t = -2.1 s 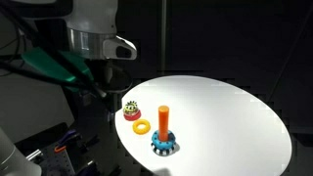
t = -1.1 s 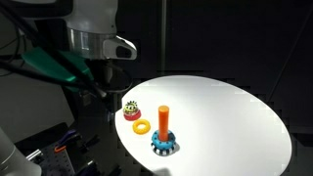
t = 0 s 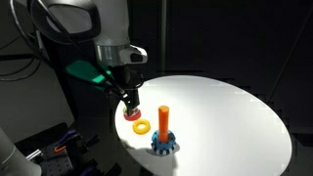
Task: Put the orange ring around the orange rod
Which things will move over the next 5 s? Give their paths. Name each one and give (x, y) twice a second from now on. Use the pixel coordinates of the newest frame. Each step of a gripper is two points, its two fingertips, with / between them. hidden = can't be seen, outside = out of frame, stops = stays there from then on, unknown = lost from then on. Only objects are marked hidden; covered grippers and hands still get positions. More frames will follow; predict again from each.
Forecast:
orange ring: (141, 127) (141, 127) (141, 127) (141, 127) (141, 127) (141, 127) (140, 127) (141, 127) (143, 127) (147, 126) (150, 117)
black robot gripper: (130, 115)/(121, 101) (132, 118)/(123, 105) (137, 123)/(128, 111) (140, 129)/(131, 118) (143, 135)/(134, 124) (149, 138)/(140, 127) (154, 136)/(144, 126) (151, 137)/(143, 127) (151, 136)/(145, 127) (152, 131)/(148, 126) (154, 122)/(150, 117)

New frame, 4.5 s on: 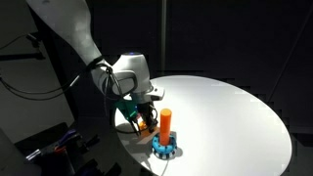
orange ring: (147, 127) (149, 117) (152, 108) (154, 100) (157, 103) (160, 106) (162, 109) (163, 112) (165, 113) (163, 114) (162, 114)
black robot gripper: (152, 132)/(148, 127) (154, 123)/(150, 118) (156, 113)/(152, 108) (159, 106)/(155, 101) (161, 109)/(158, 104) (164, 112)/(161, 106) (167, 116)/(163, 110) (168, 119)/(164, 112) (170, 120)/(166, 113) (171, 123)/(165, 113) (175, 126)/(163, 111)

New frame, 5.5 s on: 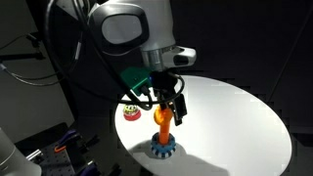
black robot gripper: (178, 125)/(164, 110) (181, 126)/(166, 110) (185, 128)/(170, 110) (187, 130)/(170, 113) (188, 131)/(172, 113) (189, 131)/(173, 113) (187, 129)/(172, 112) (186, 128)/(171, 111) (185, 125)/(170, 108) (183, 123)/(168, 106) (181, 122)/(167, 105)

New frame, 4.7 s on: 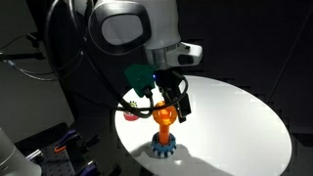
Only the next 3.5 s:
black robot gripper: (182, 122)/(168, 105) (180, 122)/(166, 105) (179, 123)/(165, 105) (177, 123)/(164, 105) (173, 120)/(160, 102) (170, 121)/(157, 104) (168, 122)/(156, 105) (168, 122)/(155, 105)

